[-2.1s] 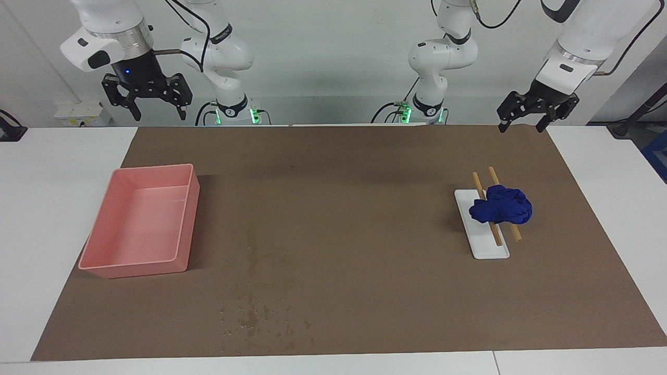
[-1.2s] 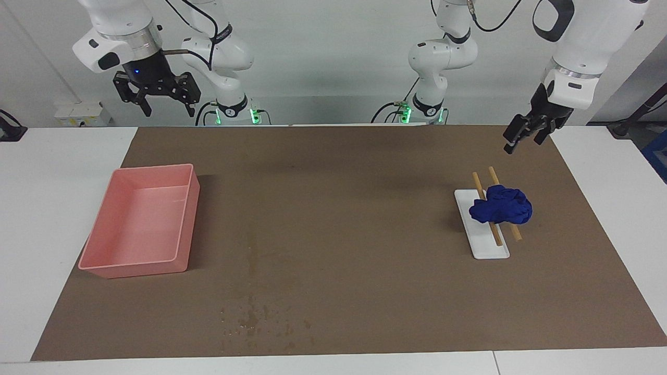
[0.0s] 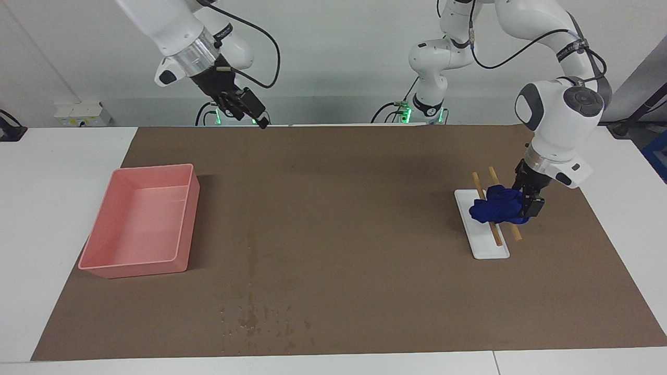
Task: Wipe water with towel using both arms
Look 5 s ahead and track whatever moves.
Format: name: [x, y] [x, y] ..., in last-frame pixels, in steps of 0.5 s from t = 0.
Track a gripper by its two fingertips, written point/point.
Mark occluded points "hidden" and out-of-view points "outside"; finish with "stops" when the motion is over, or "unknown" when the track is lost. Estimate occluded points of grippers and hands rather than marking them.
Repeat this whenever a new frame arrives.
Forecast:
blue towel: [501, 206] [500, 206] [499, 207] [476, 197] [410, 171] [373, 153] [366, 151] [362, 151] [348, 145] [310, 148] [274, 169]
robot's left gripper: [520, 214]/[515, 189] [513, 211]/[510, 196] [509, 206]/[508, 199] [483, 184]/[482, 179] [409, 160]/[410, 155] [375, 144]/[376, 139] [373, 142]/[374, 137] [374, 142]/[375, 138] [374, 149]/[378, 134] [413, 167]/[424, 152] [454, 172]/[475, 161]
robot's right gripper: [241, 114]/[264, 123] [305, 119]/[316, 136] [330, 127]/[335, 146] [352, 136]/[357, 156] [358, 139]/[364, 159] [360, 141]/[366, 160] [362, 144]/[367, 160] [366, 153]/[367, 155] [356, 145]/[358, 148] [310, 136]/[313, 138] [249, 168]/[253, 168]

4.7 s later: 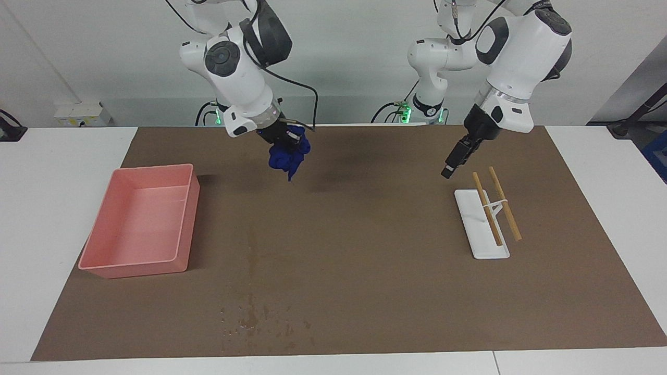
blue towel: [289, 151] [263, 184] [248, 207] [248, 225] [249, 249] [252, 267] [254, 275] [253, 272] [249, 262] [244, 224] [238, 196]
robot's left gripper: [446, 175]/[460, 162] [468, 164]/[493, 157] [496, 145]/[530, 143] [507, 140]/[542, 139] [510, 126]/[546, 127] [519, 124]/[553, 124] [515, 125]/[549, 126] stops
robot's right gripper: [288, 146]/[292, 147] [241, 184]/[245, 184] [247, 207]/[250, 207] [244, 229]/[248, 228] [246, 255]/[250, 254] [253, 273]/[257, 273] [254, 283]/[258, 282] [253, 277]/[257, 277] [246, 250]/[250, 249] [244, 219]/[244, 219] [244, 192]/[244, 192]

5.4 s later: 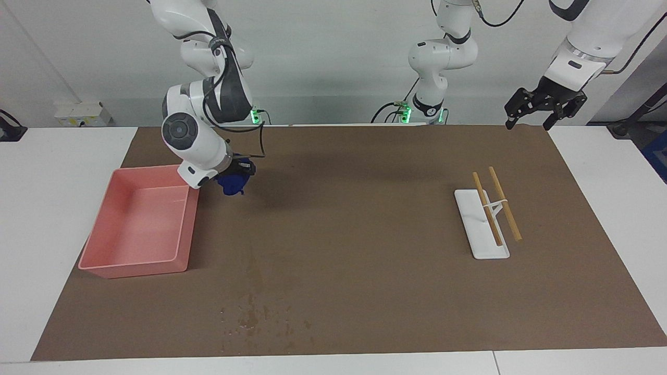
blue towel: [235, 177] [205, 157] [222, 191] [236, 218] [245, 242] [249, 270] [246, 292] [247, 295] [252, 293] [246, 284] [241, 269]
robot's right gripper: [237, 171]/[237, 171] [205, 152]/[205, 152] [225, 188]/[225, 188] [244, 219]/[244, 219] [253, 256]/[253, 256] [260, 282]/[260, 282] [247, 294]/[247, 294] [256, 296]/[256, 296] [262, 290]/[262, 290] [253, 280]/[253, 280] [250, 261]/[250, 261]

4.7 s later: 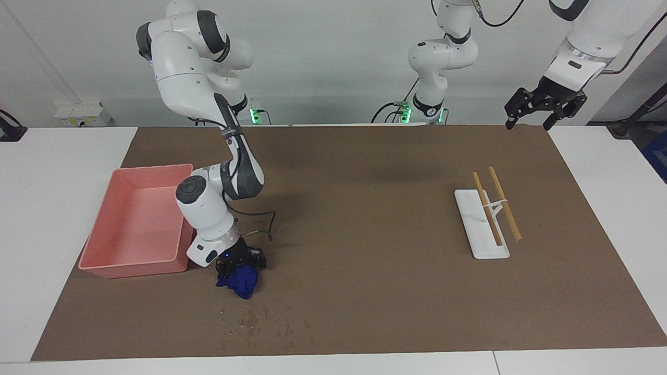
blue towel: [241, 276] [242, 263] [251, 244] [237, 221] [191, 192] [131, 185] [127, 189] [141, 198] [148, 205] stops
robot's right gripper: [248, 272]/[248, 272] [254, 253]/[254, 253] [266, 238]/[266, 238] [242, 214]/[242, 214] [158, 157]/[158, 157] [103, 162]/[103, 162] [127, 175]/[129, 174] [118, 178]/[149, 171] [134, 167]/[173, 158] [152, 164]/[190, 156] [171, 162]/[208, 154]

